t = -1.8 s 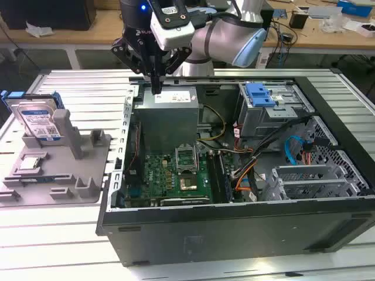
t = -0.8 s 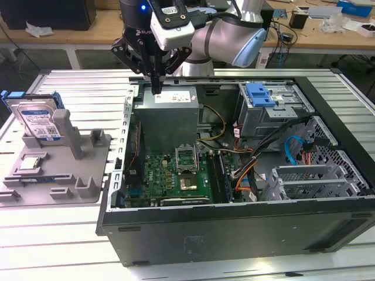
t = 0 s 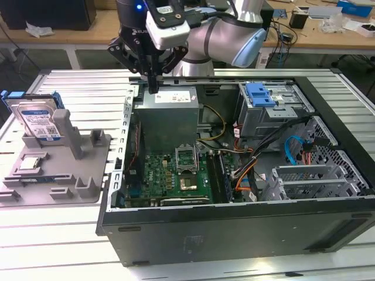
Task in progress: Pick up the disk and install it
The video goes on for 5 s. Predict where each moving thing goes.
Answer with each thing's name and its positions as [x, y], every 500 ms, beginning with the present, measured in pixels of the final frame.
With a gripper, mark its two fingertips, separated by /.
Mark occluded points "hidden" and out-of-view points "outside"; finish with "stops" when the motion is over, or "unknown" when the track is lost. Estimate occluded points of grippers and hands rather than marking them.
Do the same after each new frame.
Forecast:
gripper: [157, 92]/[156, 92] [144, 88]/[143, 88] [133, 86]/[133, 86] [122, 83]/[122, 83] [109, 80]/[109, 80] [96, 78]/[96, 78] [79, 76]/[79, 76] [69, 74]/[68, 74] [58, 73]/[58, 73] [41, 71]/[41, 71] [30, 69]/[30, 69]

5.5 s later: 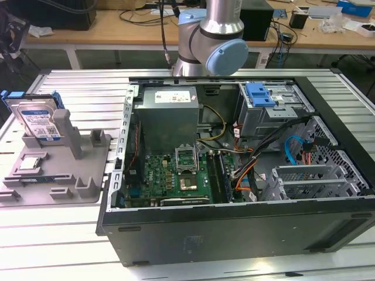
gripper: [19, 69]/[18, 69] [19, 69]/[19, 69] [19, 69]/[19, 69] [19, 69]/[19, 69] [19, 69]/[18, 69] [16, 69]/[16, 69] [15, 69]/[15, 69] [19, 69]/[10, 70] [22, 68]/[4, 71] stops

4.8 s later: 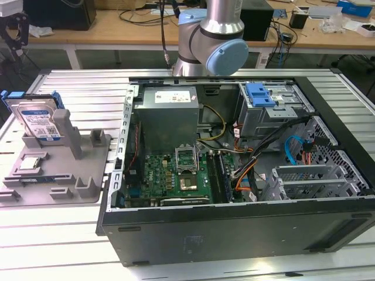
gripper: [21, 67]/[3, 72] [20, 67]/[2, 72] [19, 67]/[2, 73] [18, 67]/[2, 74] [17, 68]/[2, 74] [16, 68]/[2, 75] [15, 68]/[3, 76] stops

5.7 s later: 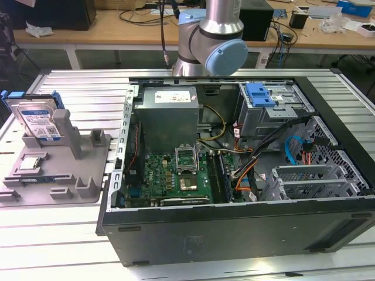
gripper: [13, 72]/[6, 80] [13, 74]/[6, 82] [15, 74]/[6, 84] [16, 76]/[7, 87] [17, 79]/[8, 89] [18, 81]/[9, 91] [19, 83]/[10, 94] [19, 86]/[11, 97] [21, 89]/[13, 100] [23, 92]/[15, 103] [23, 94]/[15, 105]

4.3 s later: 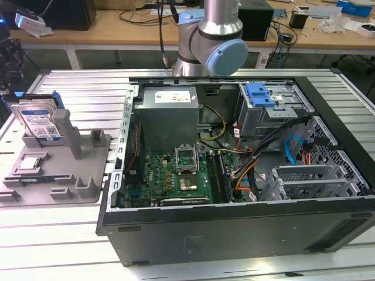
gripper: [22, 91]/[14, 101] [23, 93]/[15, 104] [23, 95]/[16, 106] [24, 97]/[17, 108] [26, 99]/[19, 110] [26, 102]/[20, 110] stops

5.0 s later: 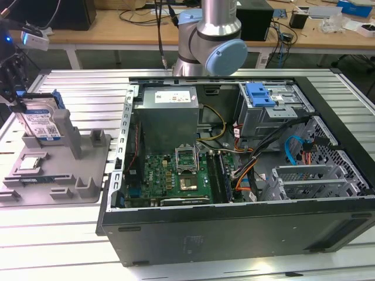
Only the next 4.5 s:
gripper: [26, 104]/[21, 112] [27, 104]/[21, 112] [26, 104]/[21, 112] [26, 104]/[21, 112] [27, 104]/[21, 112] [27, 104]/[21, 112] [27, 105]/[22, 112] [26, 104]/[21, 111] [25, 101]/[20, 109] [23, 97]/[17, 104]

